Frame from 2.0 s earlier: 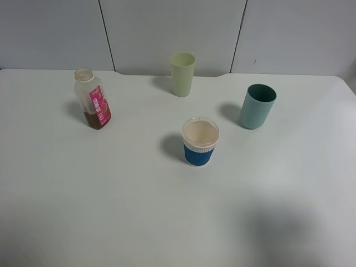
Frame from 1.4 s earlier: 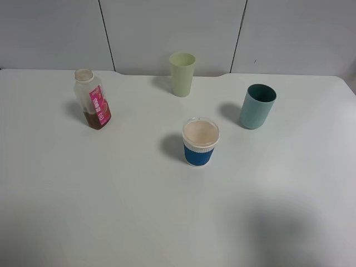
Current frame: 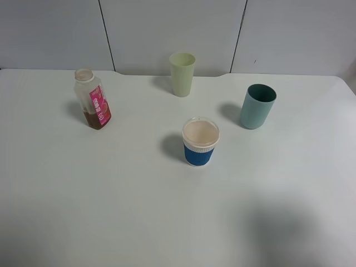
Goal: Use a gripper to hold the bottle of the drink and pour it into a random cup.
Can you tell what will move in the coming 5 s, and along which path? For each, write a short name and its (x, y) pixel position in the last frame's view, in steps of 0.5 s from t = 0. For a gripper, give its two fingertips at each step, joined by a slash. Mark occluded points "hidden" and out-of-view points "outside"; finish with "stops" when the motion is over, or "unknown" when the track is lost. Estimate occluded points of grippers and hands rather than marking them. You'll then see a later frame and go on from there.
black robot gripper: outside outside outside outside outside (30, 137)/(5, 117) (55, 137)/(28, 113) (79, 136)/(52, 109) (91, 125)/(65, 101) (101, 117)/(74, 99) (111, 113)/(79, 99)

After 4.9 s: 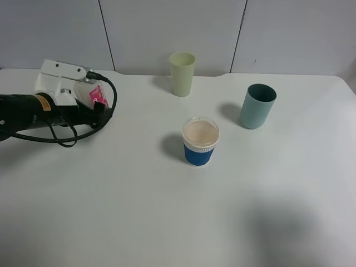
clear drink bottle with pink label: (92, 100) (94, 100) (96, 100) (98, 100) (101, 101) (103, 99) (99, 86) (96, 74) (102, 68) (114, 71) (124, 75)
black robot gripper: (110, 113)/(79, 99) (115, 113)/(81, 99) (119, 112)/(83, 100) (123, 112)/(85, 100) (119, 111)/(89, 102) (115, 108)/(91, 101) (111, 99)/(87, 89) (107, 90)/(82, 78) (110, 88)/(86, 70) (120, 91)/(98, 68) (129, 95)/(109, 67)

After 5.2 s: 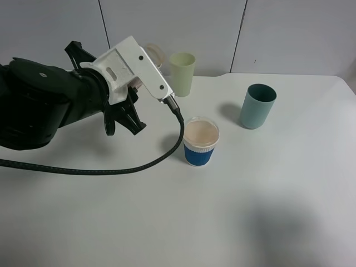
clear drink bottle with pink label: (129, 77) (141, 88) (149, 97) (152, 98) (154, 100) (159, 99) (161, 97) (168, 93) (171, 93) (173, 91) (174, 90)
black robot gripper: (133, 98)/(114, 67) (146, 109)/(128, 75) (154, 119)/(137, 84) (155, 121)/(141, 83) (156, 124)/(146, 86) (159, 123)/(153, 84) (160, 119)/(155, 80) (166, 114)/(163, 75) (168, 114)/(168, 76) (169, 112)/(171, 75) (169, 110)/(172, 74)

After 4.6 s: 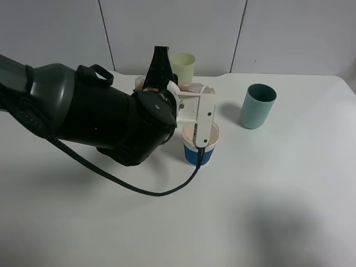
clear drink bottle with pink label: (173, 91) (174, 90) (172, 91) (170, 91) (170, 90) (169, 89) (169, 88) (166, 85) (166, 85) (165, 84) (163, 82)
black robot gripper: (169, 111)/(172, 75) (169, 110)/(173, 74) (167, 110)/(172, 75) (165, 110)/(171, 77) (164, 109)/(171, 75) (164, 108)/(171, 75) (163, 107)/(170, 73) (161, 104)/(169, 71) (161, 104)/(169, 71) (159, 102)/(167, 69) (158, 101)/(166, 68)

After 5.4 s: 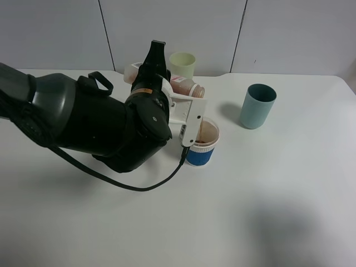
clear drink bottle with pink label: (163, 82) (164, 80) (166, 79) (167, 77) (167, 76) (165, 75) (164, 73) (165, 72) (165, 70) (166, 64) (166, 63)
black robot gripper: (157, 101)/(166, 67) (158, 99)/(167, 66) (159, 97)/(169, 65) (160, 96)/(170, 64) (159, 95)/(170, 63) (158, 94)/(169, 61) (157, 92)/(168, 60) (157, 91)/(168, 59) (158, 89)/(169, 57) (159, 83)/(170, 52) (158, 82)/(170, 51)

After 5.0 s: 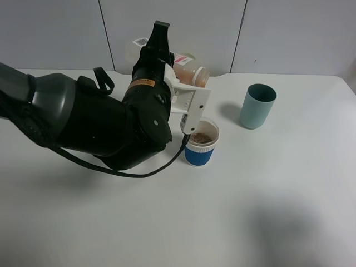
clear drink bottle with pink label: (166, 63) (159, 77) (164, 72) (169, 74) (175, 67) (178, 65) (182, 64) (183, 63) (178, 63) (172, 58) (159, 39)
black robot gripper: (158, 82)/(170, 51) (150, 96)/(162, 64) (155, 92)/(167, 61) (159, 93)/(173, 62) (164, 86)/(178, 56) (167, 84)/(182, 55) (170, 83)/(185, 54) (171, 82)/(184, 52) (173, 85)/(171, 47) (173, 83)/(156, 42) (165, 60)/(140, 36)

